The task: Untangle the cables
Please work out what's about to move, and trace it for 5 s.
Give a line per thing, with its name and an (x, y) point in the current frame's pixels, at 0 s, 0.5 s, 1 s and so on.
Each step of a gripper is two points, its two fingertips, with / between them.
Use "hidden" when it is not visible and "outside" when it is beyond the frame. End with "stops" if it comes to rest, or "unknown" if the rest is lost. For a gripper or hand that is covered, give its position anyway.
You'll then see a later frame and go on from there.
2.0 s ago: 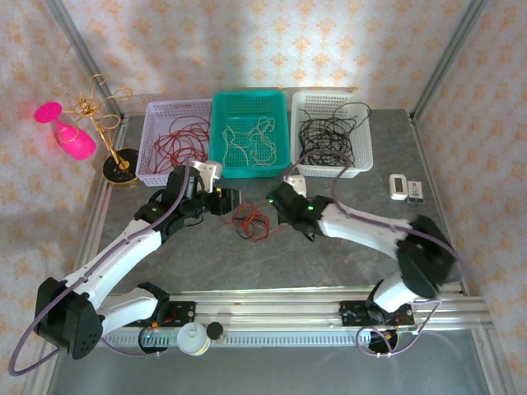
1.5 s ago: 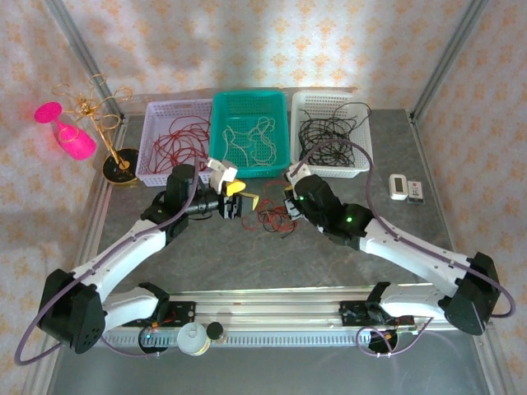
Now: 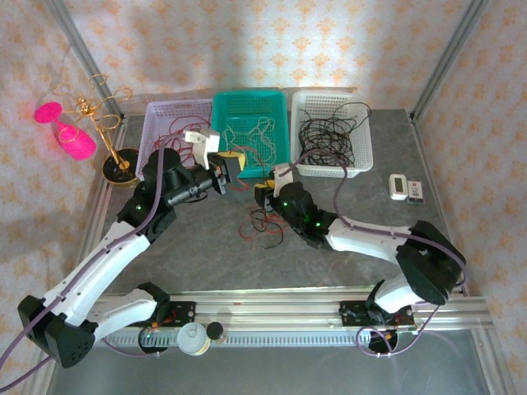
long red cable: (252, 202) (245, 186) (238, 171) (234, 145) (231, 113) (230, 93) (230, 91) (230, 91) (236, 100) (252, 123) (264, 169)
short red cable: (270, 221) (266, 228) (262, 234) (262, 231) (266, 223) (270, 218) (273, 219) stops
short black cable: (268, 224) (261, 229) (255, 234) (251, 235) (247, 233) stops
robot's left gripper: (243, 156)/(243, 156) (222, 120)/(222, 120) (213, 97)/(213, 97) (211, 86)/(211, 86) (179, 31)/(179, 31) outside outside outside (178, 13)/(178, 13) (161, 80)/(165, 79) (203, 180)/(226, 179)
robot's right gripper: (258, 185)/(266, 183) (275, 200)/(277, 200) (281, 209)/(291, 208) (230, 191)/(243, 181) (249, 205)/(255, 203) (271, 224)/(282, 220) (287, 216)/(301, 209) (253, 187)/(265, 172) (235, 168)/(239, 162) (251, 127)/(252, 127) (262, 131)/(262, 131)

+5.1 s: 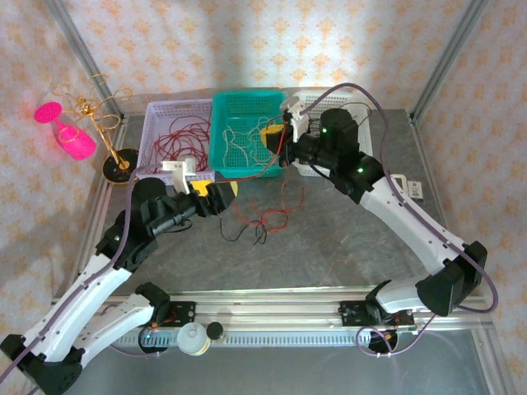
long red cable: (267, 179) (269, 164) (269, 162) (265, 155) (245, 139) (222, 119) (189, 118) (180, 123) (181, 147) stops
robot's left gripper: (213, 182)/(235, 183) (251, 162)/(269, 170) (262, 146)/(271, 151) (261, 160)/(277, 175) (273, 143)/(273, 143) (212, 21)/(212, 21) (183, 16)/(183, 16) (162, 33)/(163, 33) (163, 94)/(163, 94) (160, 117)/(176, 112) (160, 134)/(183, 123)
robot's right gripper: (262, 133)/(263, 133) (252, 126)/(252, 126) (249, 110)/(249, 110) (246, 108)/(246, 108) (243, 118)/(250, 115) (262, 168)/(278, 162) (274, 188)/(288, 185) (283, 191)/(297, 191) (286, 209)/(301, 212) (276, 206)/(289, 214) (278, 213)/(279, 213)

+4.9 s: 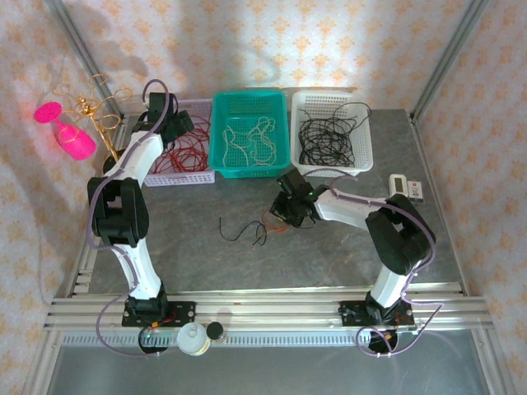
long red cable: (181, 149) (174, 150) (170, 151) stops
short red cable: (275, 221) (283, 203) (278, 185) (276, 183) (264, 166) (261, 165) (262, 170) (262, 160) (262, 156) (264, 164) (268, 172)
robot's left gripper: (159, 132)/(182, 121) (160, 144)/(183, 132) (229, 175)/(245, 174) (261, 196)/(270, 196) (254, 176)/(254, 176) (250, 169)/(250, 169) (252, 173)/(252, 173) (252, 165)/(252, 165) (243, 153)/(243, 153) (254, 170)/(254, 170) (255, 174)/(255, 174)
robot's right gripper: (274, 213)/(279, 216) (281, 195)/(282, 196) (279, 186)/(279, 187) (276, 185)/(277, 185) (280, 186)/(284, 188) (296, 170)/(306, 171) (275, 174)/(280, 174) (274, 177)/(275, 177) (283, 190)/(288, 192) (281, 154)/(288, 153) (268, 173)/(270, 170)

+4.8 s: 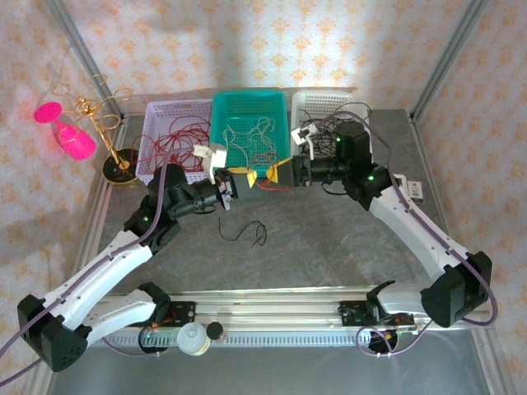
short red cable: (266, 172) (271, 169) (286, 147) (313, 121) (304, 121) (294, 120) (289, 127) (284, 134) (280, 138) (254, 129) (246, 117)
robot's left gripper: (255, 173)/(255, 173) (251, 174)/(251, 174) (246, 189)/(246, 189) (255, 205)/(255, 205) (255, 176)/(265, 180) (266, 132)/(284, 141) (286, 145)/(288, 147) (287, 153)/(287, 153) (283, 157)/(283, 157) (267, 146)/(267, 146) (266, 128)/(266, 128)
robot's right gripper: (268, 174)/(271, 171) (278, 156)/(279, 156) (319, 107)/(319, 107) (348, 80)/(348, 81) (327, 67)/(327, 67) (302, 83)/(302, 84) (292, 91)/(292, 91) (289, 84)/(292, 87) (287, 84)/(287, 84) (311, 96)/(314, 103) (269, 147)/(275, 157)

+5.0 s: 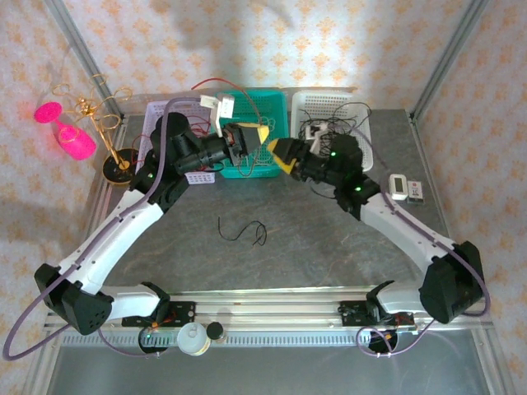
short red cable: (246, 117) (246, 117) (230, 112) (203, 101) (177, 91) (175, 105) (180, 126) (183, 140) (182, 143) stops
robot's left gripper: (266, 128)/(266, 128) (268, 128)/(268, 128) (268, 127)/(268, 127) (250, 109)/(250, 109) (201, 77)/(201, 77) (178, 86)/(178, 86) (182, 112)/(182, 112) (181, 129)/(190, 126) (165, 120)/(181, 112) (145, 144)/(165, 130) (157, 142)/(177, 129)
robot's right gripper: (269, 147)/(276, 157) (235, 161)/(242, 172) (227, 167)/(228, 170) (234, 176)/(234, 177) (265, 168)/(271, 180) (296, 186)/(304, 198) (300, 188)/(309, 199) (303, 189)/(313, 200) (307, 195)/(320, 202) (301, 198)/(314, 204) (299, 198)/(312, 204)

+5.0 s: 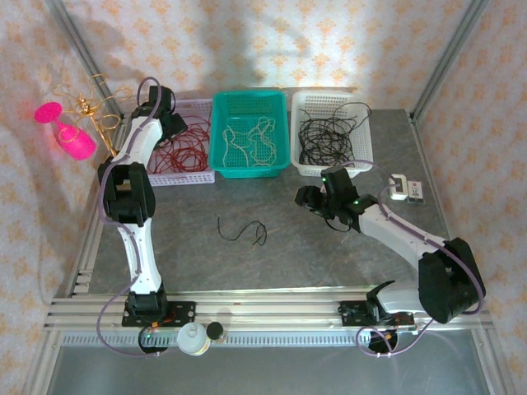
short black cable: (246, 232) (246, 232) (246, 232) (246, 232) (246, 232) (246, 232) (246, 232) (246, 232) (242, 196) (242, 168) (247, 157)
robot's left gripper: (157, 142)/(177, 129) (145, 152)/(168, 134) (153, 165)/(171, 149) (162, 143)/(168, 137) (187, 140)/(193, 136) (179, 144)/(196, 132) (180, 172)/(204, 160) (211, 230)/(229, 223) (232, 196)/(232, 196) (228, 127)/(228, 127) (230, 124)/(230, 124)
robot's right gripper: (299, 198)/(312, 204) (299, 201)/(312, 207) (297, 202)/(311, 208) (295, 197)/(308, 203) (294, 197)/(308, 203) (293, 200)/(306, 205) (273, 215)/(286, 215) (277, 218)/(290, 219) (291, 214)/(302, 217) (282, 170)/(292, 169) (261, 173)/(271, 170)

